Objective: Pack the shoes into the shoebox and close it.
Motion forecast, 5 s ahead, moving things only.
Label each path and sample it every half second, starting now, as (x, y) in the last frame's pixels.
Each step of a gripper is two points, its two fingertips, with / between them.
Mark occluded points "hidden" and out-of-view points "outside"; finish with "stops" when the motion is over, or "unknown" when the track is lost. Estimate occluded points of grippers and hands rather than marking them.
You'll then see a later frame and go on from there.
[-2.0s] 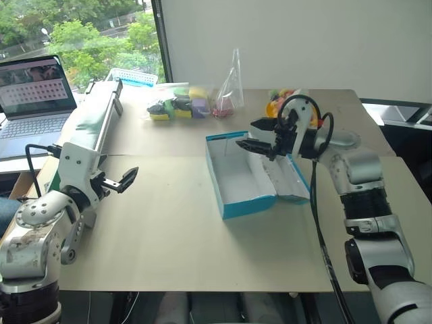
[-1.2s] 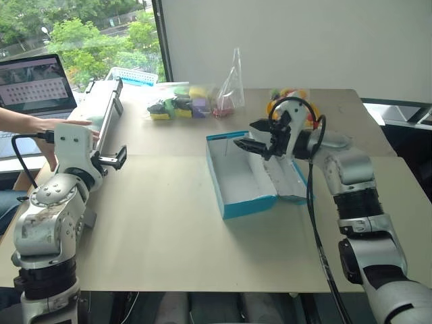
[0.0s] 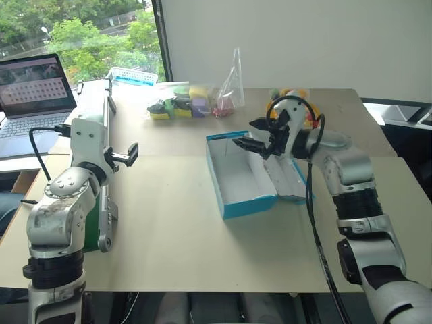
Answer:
grey shoe with white sole: hidden (94, 86) (91, 99) (90, 119) (87, 140) (90, 149) (148, 101) (206, 100) (238, 107) (249, 91) (234, 133)
left gripper: (100, 136)/(138, 143) (103, 137)/(140, 144) (86, 139)/(126, 143) (74, 148)/(109, 149) (73, 156)/(101, 156) (84, 157)/(97, 157) (141, 116)/(155, 119) (197, 114)/(210, 119) (229, 116)/(240, 123) (203, 141)/(226, 153) (191, 151)/(213, 172)
right gripper: (232, 140)/(248, 123) (232, 140)/(248, 123) (223, 144)/(239, 126) (213, 155)/(225, 137) (206, 162)/(218, 143) (202, 163)/(214, 144) (202, 110)/(210, 106) (211, 101)/(219, 105) (218, 102)/(223, 105) (233, 91)/(238, 95) (227, 135)/(231, 129)

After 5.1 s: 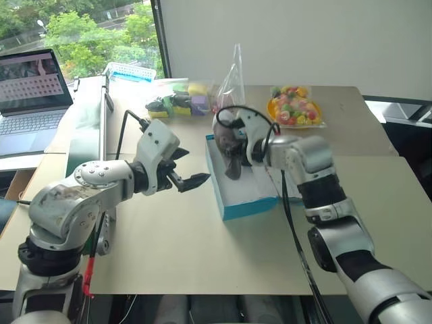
grey shoe with white sole: (229, 144) (243, 163) (252, 171) stops
grey shoe with white sole: hidden hidden hidden hidden hidden (84, 81) (82, 98) (80, 117) (76, 142) (76, 159) (90, 150)
left gripper: (190, 152)/(211, 176) (190, 161)/(209, 186) (187, 165)/(205, 191) (183, 163)/(202, 189) (125, 158)/(156, 173) (46, 154)/(91, 154) (45, 165)/(88, 164) (34, 160)/(76, 158) (37, 155)/(78, 154) (59, 160)/(88, 162) (82, 151)/(96, 153)
right gripper: (224, 147)/(229, 138) (234, 165)/(239, 155) (239, 171)/(246, 160) (232, 140)/(247, 123) (207, 135)/(224, 117) (180, 153)/(190, 133) (176, 177)/(185, 153) (173, 182)/(182, 157) (182, 171)/(197, 149) (184, 170)/(200, 148) (187, 164)/(202, 144)

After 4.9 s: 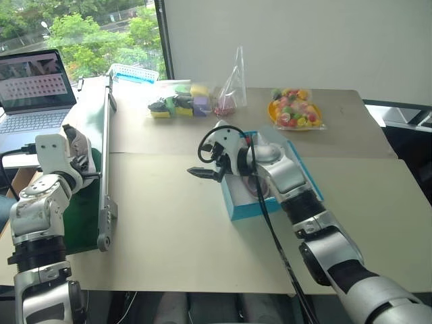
grey shoe with white sole: (78, 156) (136, 126) (198, 123) (218, 123) (225, 123) (225, 134) (239, 169) (242, 181) stops
left gripper: (70, 157)/(85, 158) (130, 130)/(141, 132) (193, 126)/(204, 129) (214, 129)/(223, 133) (218, 129)/(228, 134) (199, 142)/(215, 155) (169, 148)/(182, 161) (171, 150)/(185, 163) (181, 155)/(192, 169) (191, 157)/(200, 173) (202, 160)/(208, 178)
right gripper: (187, 170)/(201, 148) (187, 138)/(205, 130) (213, 108)/(224, 122) (217, 101)/(225, 118) (220, 110)/(224, 115) (222, 118)/(225, 123) (232, 158)/(236, 153) (234, 175)/(238, 169) (248, 188)/(253, 182) (266, 201)/(271, 196) (283, 214)/(289, 211)

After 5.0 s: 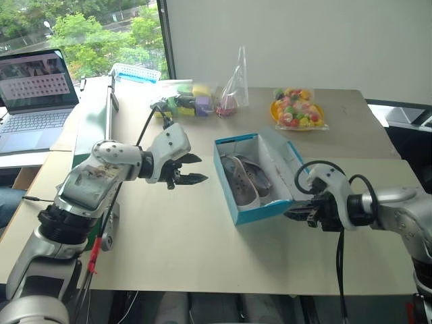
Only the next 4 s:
blue shoebox with hinged lid: (263, 177) (264, 175) (266, 172) (264, 170) (252, 164) (248, 169) (248, 171) (252, 171) (252, 171)
left gripper: (202, 160)/(208, 178) (206, 154)/(211, 172) (205, 148)/(209, 167) (202, 145)/(206, 164) (196, 147)/(201, 165) (192, 148)/(199, 165) (188, 151)/(196, 167) (180, 154)/(190, 169) (182, 160)/(191, 176)
right gripper: (283, 214)/(289, 211) (292, 202)/(297, 199) (298, 183)/(303, 181) (300, 166)/(305, 164) (292, 138)/(296, 136) (239, 153)/(243, 151) (219, 176)/(223, 173) (242, 159)/(246, 155) (256, 188)/(264, 164)

